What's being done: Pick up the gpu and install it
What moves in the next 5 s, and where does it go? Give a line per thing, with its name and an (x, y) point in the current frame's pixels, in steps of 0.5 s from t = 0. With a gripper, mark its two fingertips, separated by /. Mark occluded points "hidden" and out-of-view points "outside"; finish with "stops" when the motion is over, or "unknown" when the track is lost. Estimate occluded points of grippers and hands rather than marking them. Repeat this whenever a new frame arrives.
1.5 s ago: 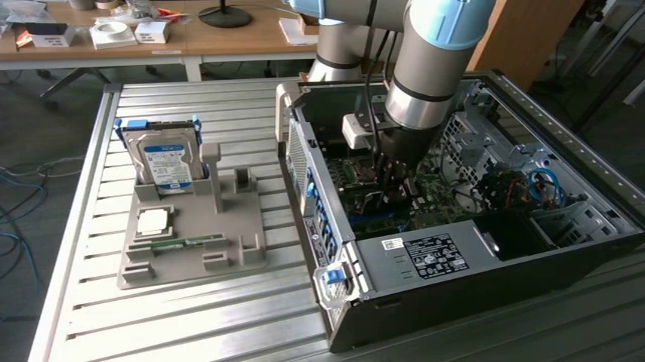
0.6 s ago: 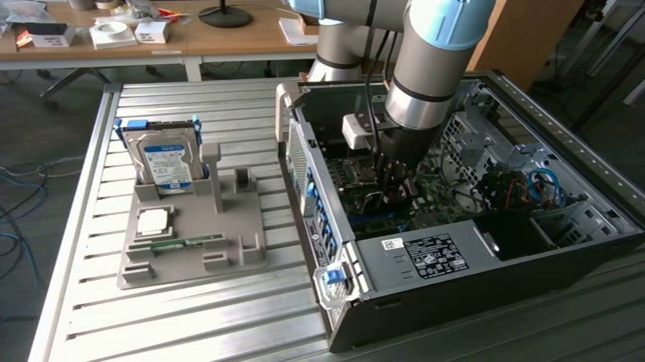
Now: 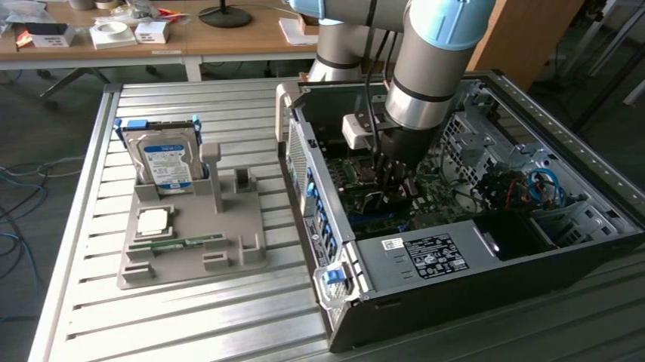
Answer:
gripper: (381, 198)/(385, 206) (381, 198)/(385, 206) (381, 198)/(385, 206) (381, 198)/(385, 206) (381, 198)/(385, 206) (381, 198)/(385, 206) (380, 196)/(386, 207) (380, 195)/(386, 207) (382, 191)/(388, 202) (384, 186)/(390, 197) (386, 180)/(392, 191)

